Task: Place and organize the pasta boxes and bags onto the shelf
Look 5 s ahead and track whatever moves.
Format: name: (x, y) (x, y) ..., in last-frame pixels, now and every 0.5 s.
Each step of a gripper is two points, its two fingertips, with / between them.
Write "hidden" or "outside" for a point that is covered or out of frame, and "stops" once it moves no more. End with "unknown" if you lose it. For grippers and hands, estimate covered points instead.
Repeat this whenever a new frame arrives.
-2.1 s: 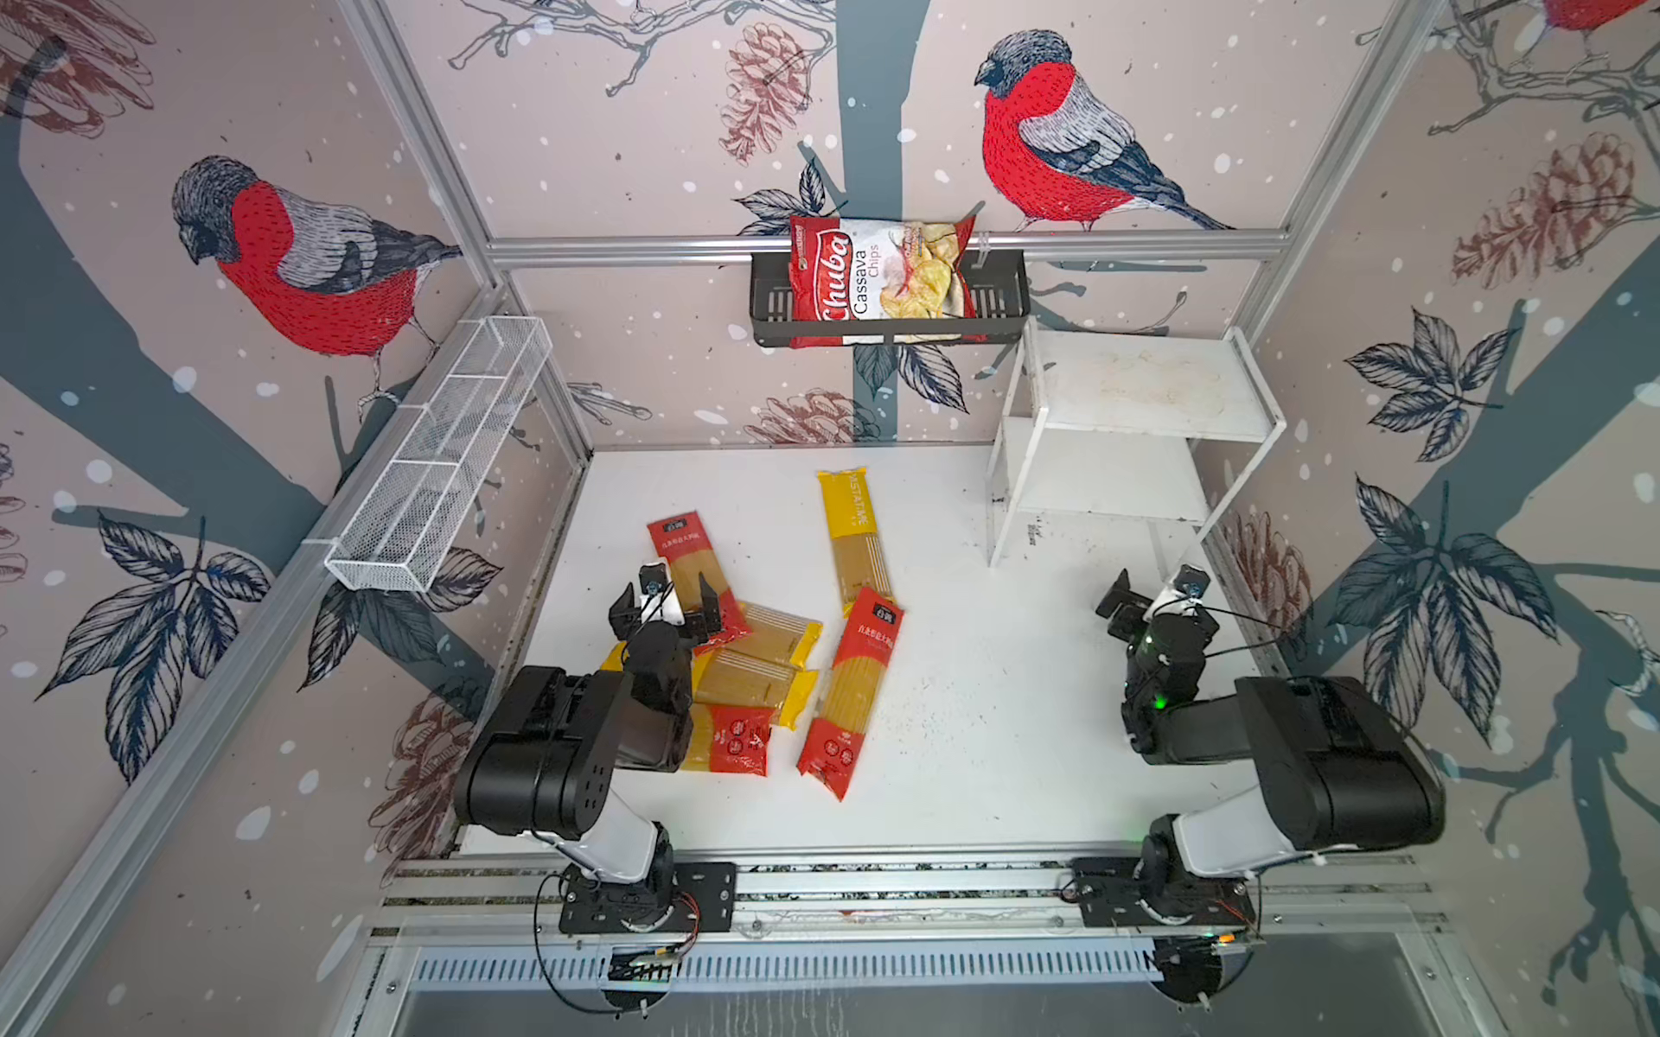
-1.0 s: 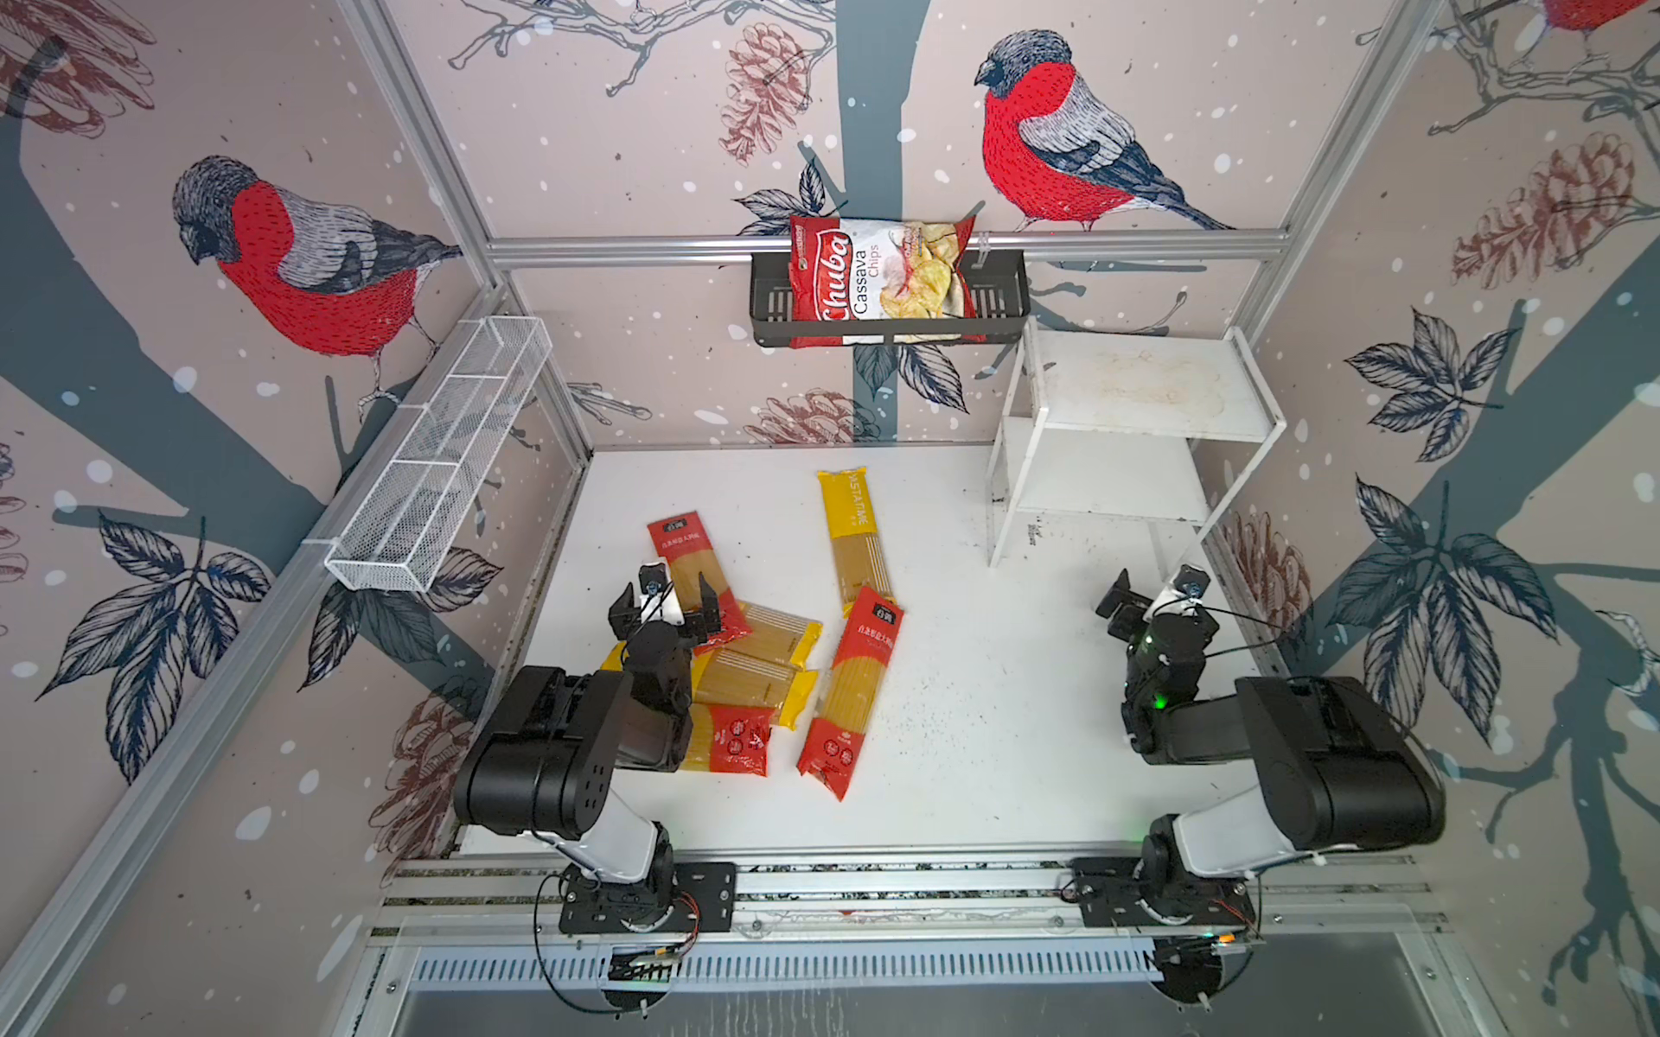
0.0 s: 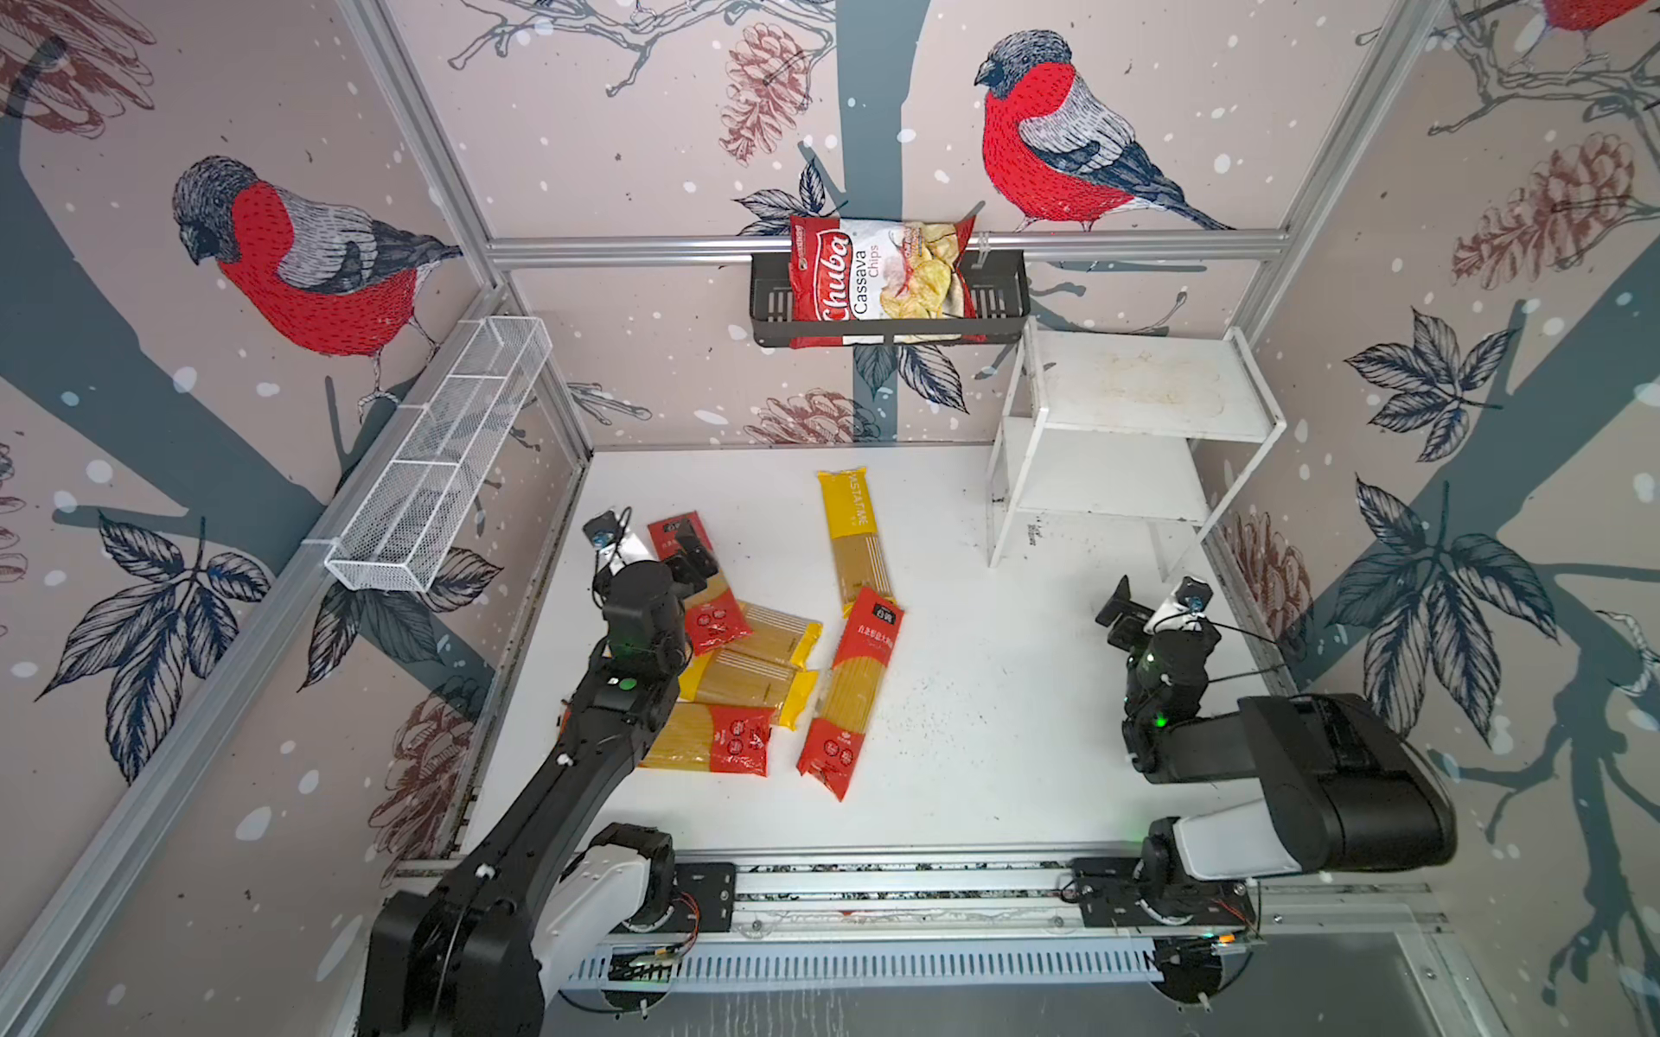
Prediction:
red spaghetti bag: (851, 692) (851, 692) (851, 692) (853, 693) (863, 698) (864, 673) (848, 573) (846, 550) (876, 566) (895, 580) (905, 579)
robot's left gripper: (630, 548)/(686, 521) (754, 627)/(807, 626) (808, 687)/(862, 693) (848, 687)/(887, 695) (865, 695)/(877, 696) (878, 687)/(889, 687) (851, 572)/(860, 567) (848, 545)/(854, 538) (889, 572)/(894, 565) (906, 579)/(911, 572) (910, 584)/(914, 577)
robot's right gripper: (1125, 580)/(1191, 605) (1183, 535)/(1235, 587) (1033, 595)/(1081, 623) (983, 608)/(1032, 624) (978, 610)/(1028, 625) (979, 611)/(1028, 625) (968, 615)/(1008, 628) (947, 624)/(964, 641) (936, 633)/(947, 648) stops

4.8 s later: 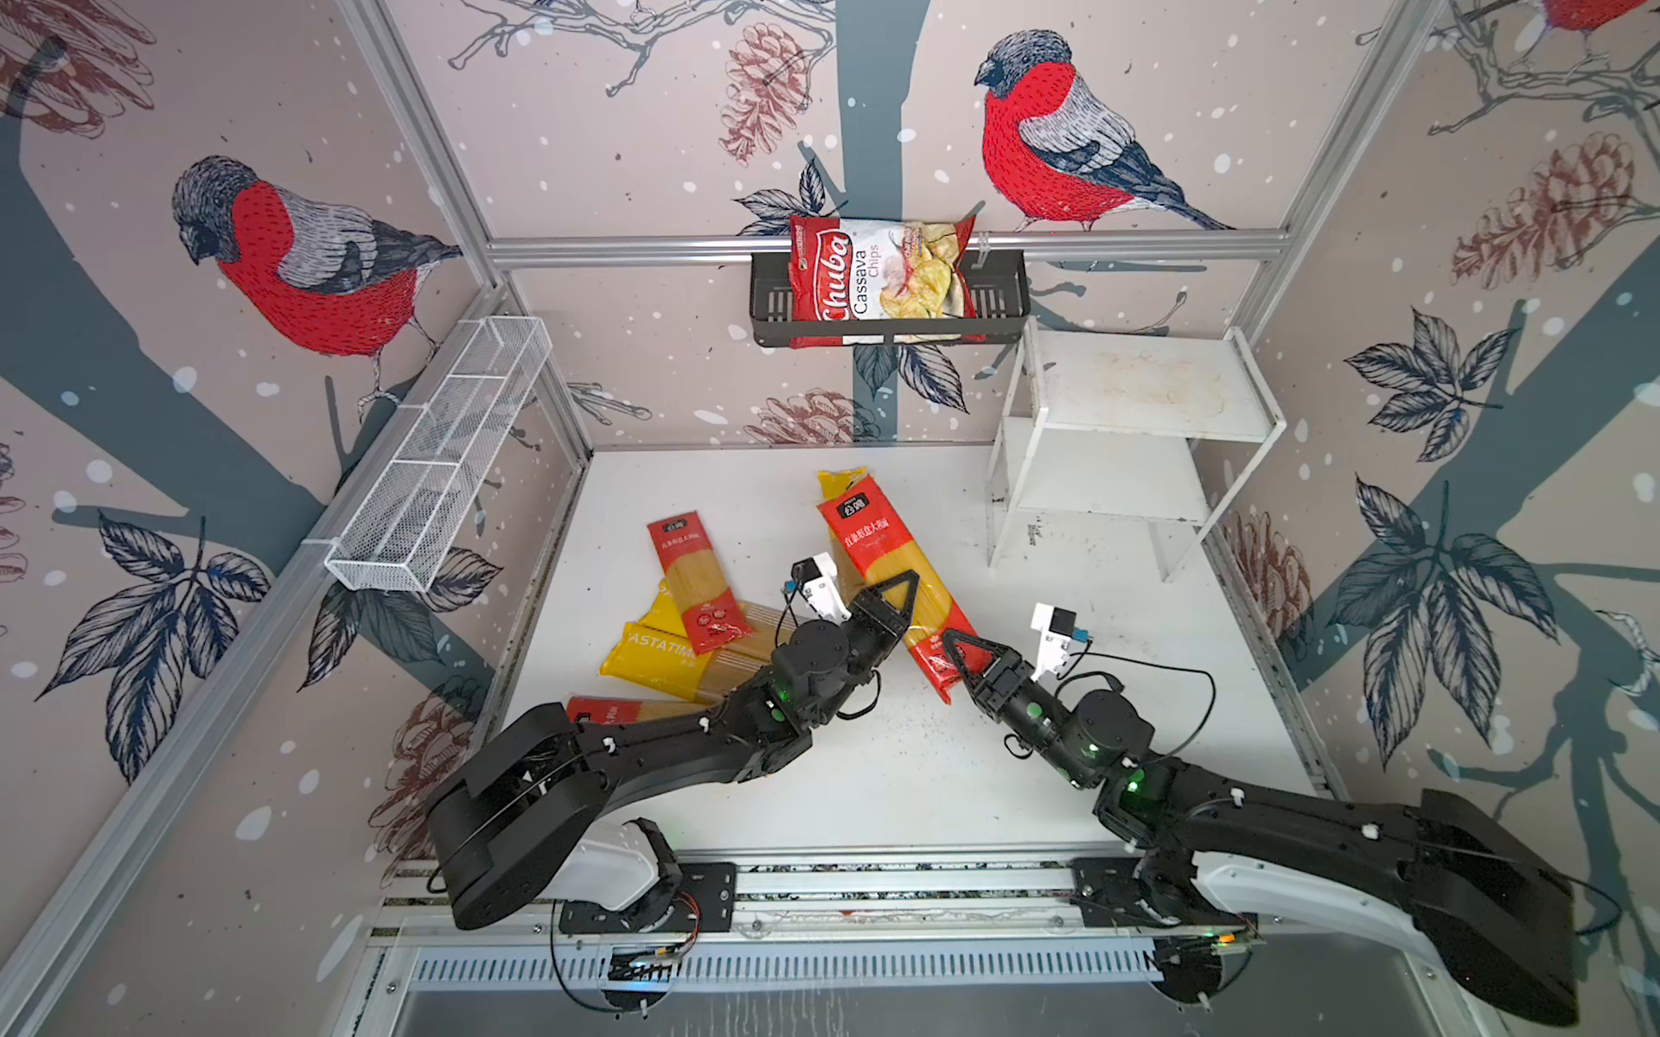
red spaghetti bag: (903, 583) (908, 574) (942, 516) (975, 415) (1131, 347) (1110, 360) (1089, 373) (1076, 380) stops
robot's left gripper: (912, 582)/(916, 575) (913, 586)/(923, 571) (915, 562)/(924, 552) (867, 577)/(882, 570) (855, 590)/(877, 582) (859, 590)/(884, 582) (852, 588)/(880, 581) (852, 591)/(880, 584) (850, 594)/(879, 586) (792, 589)/(826, 574) (768, 637)/(809, 624)
robot's right gripper: (946, 633)/(950, 642) (957, 629)/(957, 632) (982, 564)/(982, 567) (1023, 479)/(1020, 481) (1147, 406)/(1143, 412) (1104, 404)/(1092, 422) (1090, 407)/(1078, 443) (1083, 418)/(1081, 427) (1075, 412)/(1071, 422) (1067, 459)/(1060, 492) (921, 596)/(945, 611)

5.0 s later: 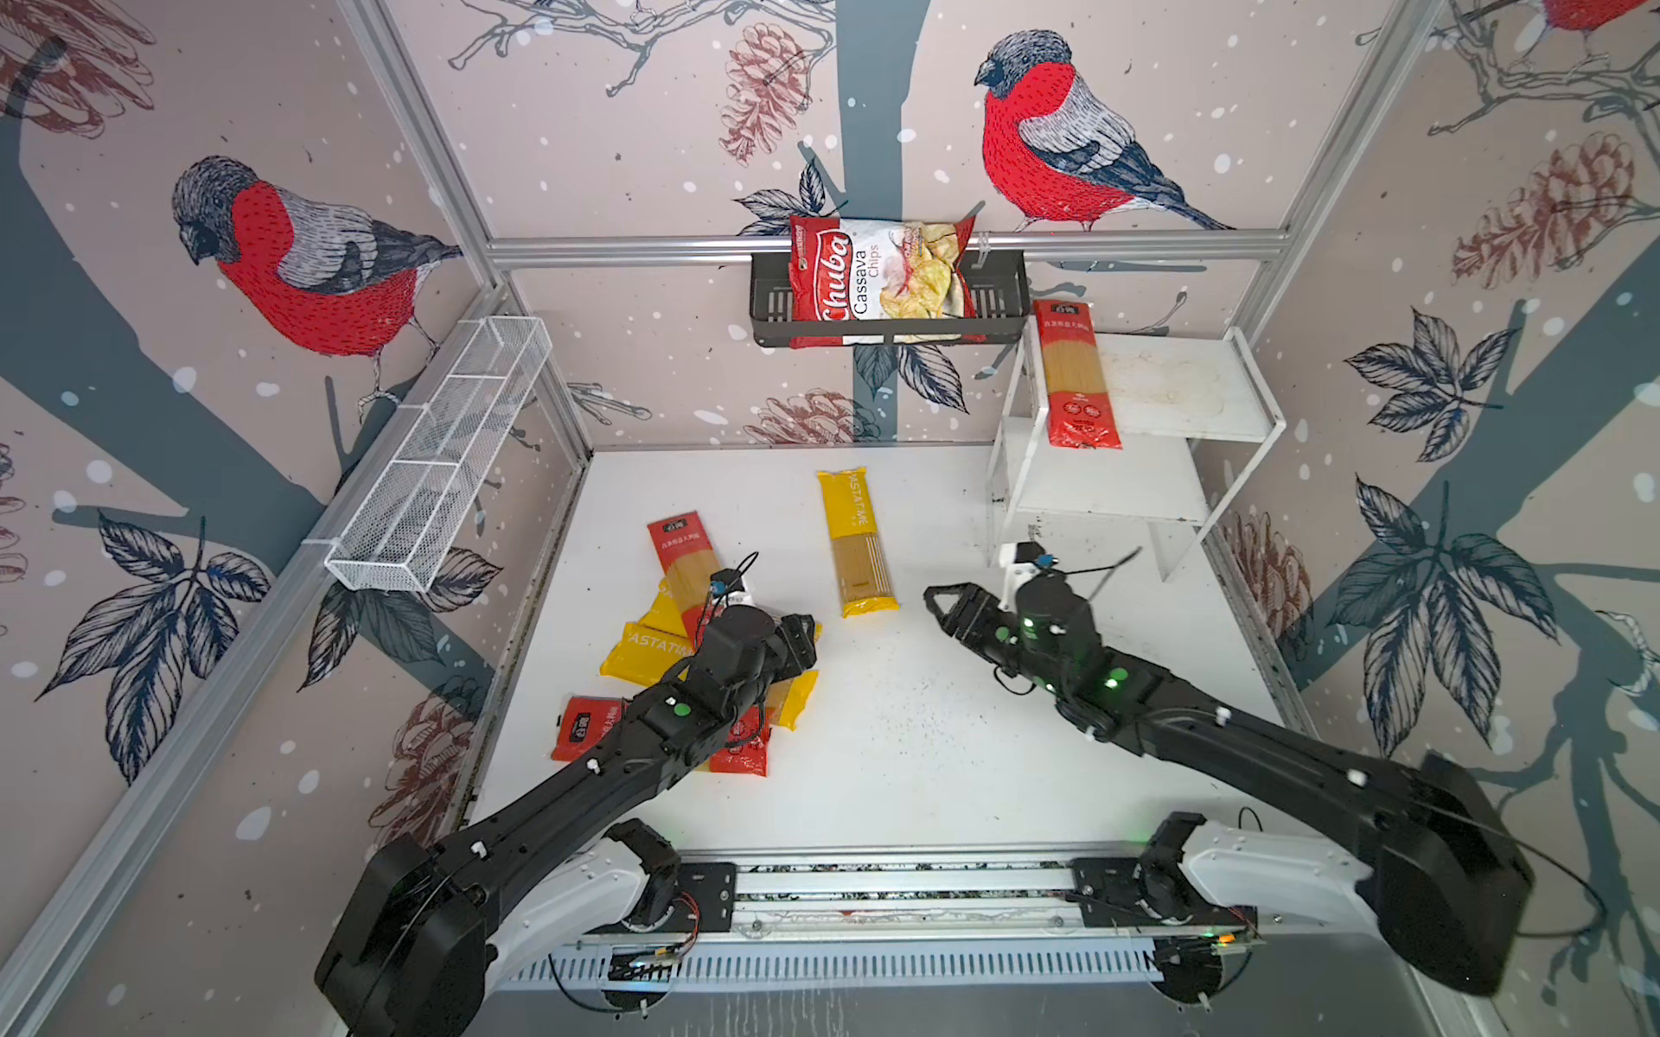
red spaghetti bag: (698, 578) (698, 578) (698, 578) (701, 578) (730, 584) (801, 627) (862, 664) (866, 664) (866, 664) (868, 668) (876, 642)
robot's left gripper: (769, 633)/(810, 620) (701, 634)/(736, 608) (682, 653)/(713, 624) (694, 652)/(709, 638) (695, 618)/(714, 601) (761, 633)/(787, 616) (796, 644)/(823, 629) (825, 685)/(853, 673) (835, 693)/(854, 684) (847, 690)/(854, 686) (805, 627)/(830, 613)
robot's right gripper: (928, 590)/(951, 606) (803, 619)/(826, 624) (736, 609)/(756, 616) (719, 623)/(729, 627) (763, 606)/(765, 607) (893, 646)/(895, 646) (893, 719)/(904, 724) (905, 661)/(934, 664) (864, 653)/(887, 655) (867, 674)/(871, 674) (879, 654)/(883, 654)

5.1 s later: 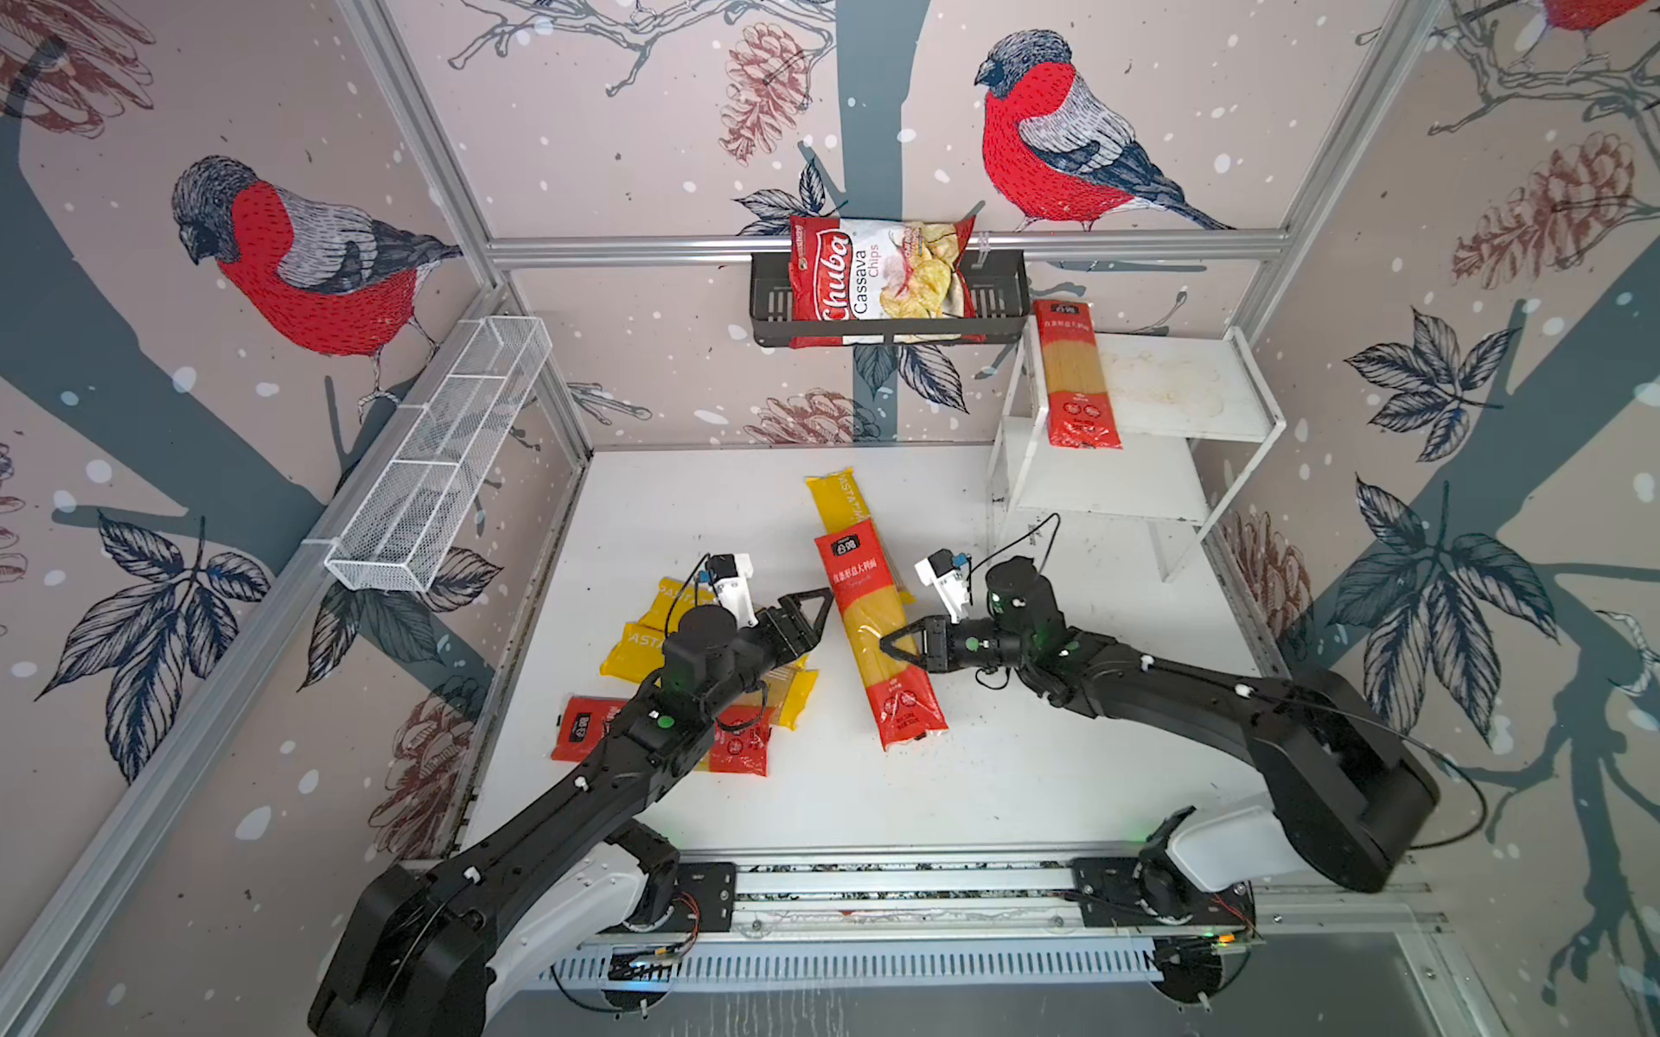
red spaghetti bag: (879, 633) (882, 599) (886, 601) (887, 594) (889, 551) (896, 513) (902, 511) (926, 493) (978, 448) (1043, 402) (1189, 406)
robot's left gripper: (802, 609)/(831, 594) (850, 579)/(871, 574) (879, 567)/(893, 570) (889, 559)/(894, 561) (883, 509)/(889, 510) (888, 473)/(893, 473) (900, 476)/(905, 476) (898, 478)/(904, 478) (892, 475)/(904, 474) (891, 521)/(905, 522) (931, 588)/(950, 590)
robot's right gripper: (881, 644)/(885, 643) (889, 617)/(891, 615) (895, 621)/(897, 618) (896, 623)/(901, 617) (911, 652)/(919, 639) (927, 621)/(929, 614) (940, 583)/(937, 579) (942, 577)/(940, 576) (967, 540)/(965, 539) (1064, 464)/(1062, 465) (1195, 446)/(1192, 454)

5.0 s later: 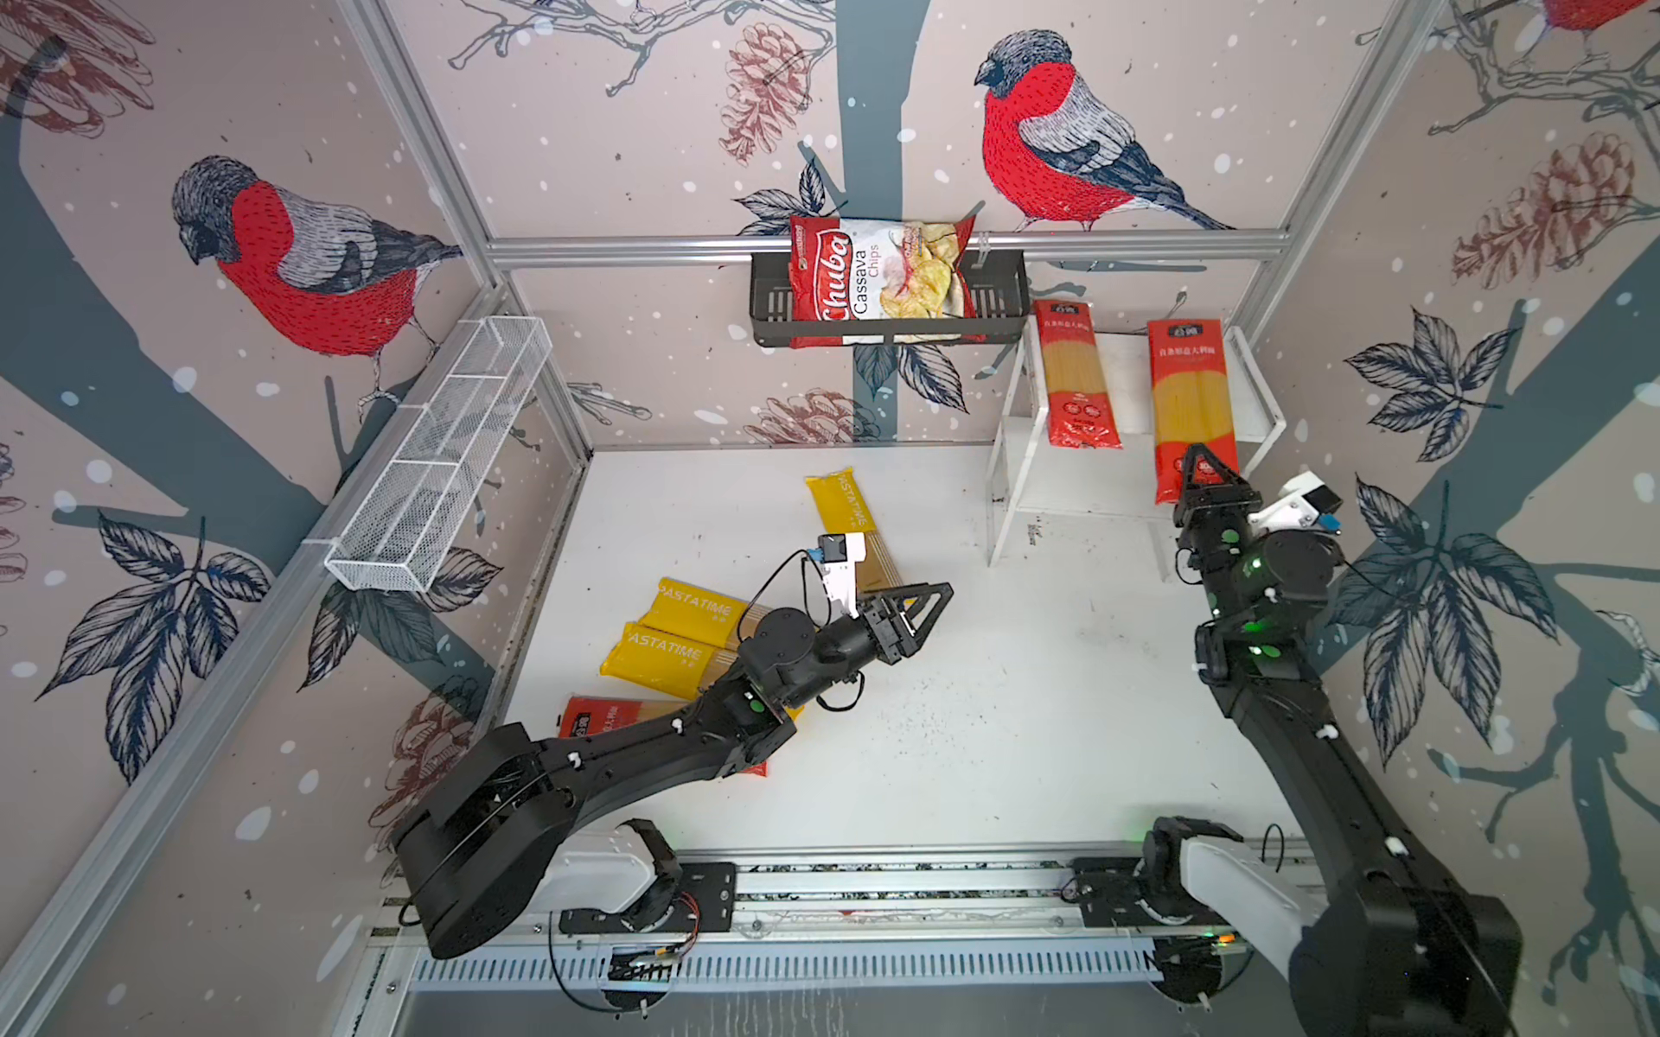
red spaghetti bag: (1191, 407) (1167, 389) (1141, 381) stops
robot's left gripper: (930, 587)/(949, 588) (933, 594)/(952, 595) (929, 595)/(949, 595) (935, 599)/(954, 599) (935, 599)/(954, 598) (912, 591)/(935, 591) (814, 604)/(846, 594) (753, 628)/(786, 612) (700, 655)/(733, 632) stops
robot's right gripper: (1193, 444)/(1191, 452) (1180, 415)/(1176, 425) (1165, 409)/(1155, 430) (1173, 426)/(1170, 432) (1167, 425)/(1161, 439) (1132, 452)/(1126, 476) (963, 567)/(976, 580) (822, 643)/(842, 640) (767, 718)/(784, 709) (769, 730)/(788, 721) (751, 718)/(771, 710)

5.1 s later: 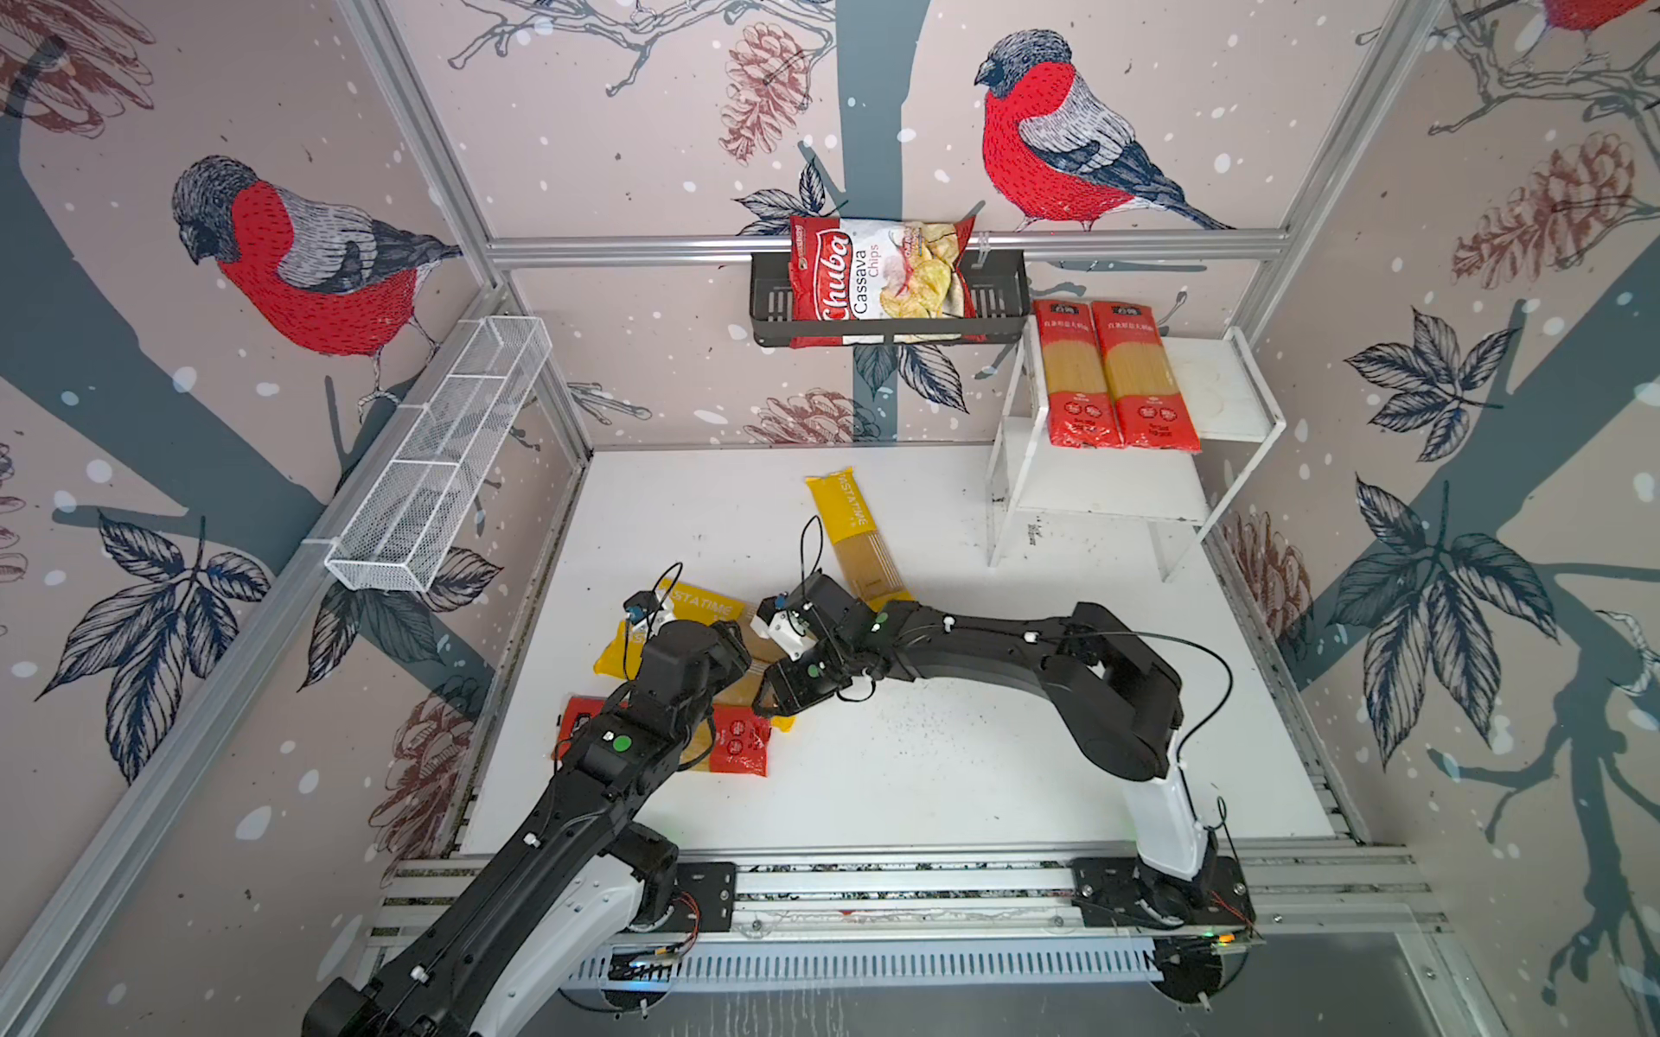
red spaghetti bag: (661, 734) (661, 735) (661, 740) (659, 742) (659, 744) (664, 741) (745, 691) (839, 689) (824, 715) stops
robot's left gripper: (701, 648)/(734, 625) (687, 638)/(720, 615) (687, 647)/(720, 623) (688, 646)/(720, 622) (689, 647)/(721, 624) (688, 641)/(721, 617) (701, 629)/(733, 607) (757, 639)/(791, 621) (782, 667)/(817, 654) (787, 745)/(818, 732) (807, 743)/(820, 737)
robot's right gripper: (753, 709)/(773, 701) (745, 710)/(765, 698) (744, 728)/(760, 715) (739, 764)/(757, 746) (733, 754)/(751, 733) (743, 739)/(744, 737) (824, 663)/(825, 662) (915, 686)/(916, 686) (860, 692)/(885, 681) (809, 679)/(833, 663) (814, 708)/(831, 697)

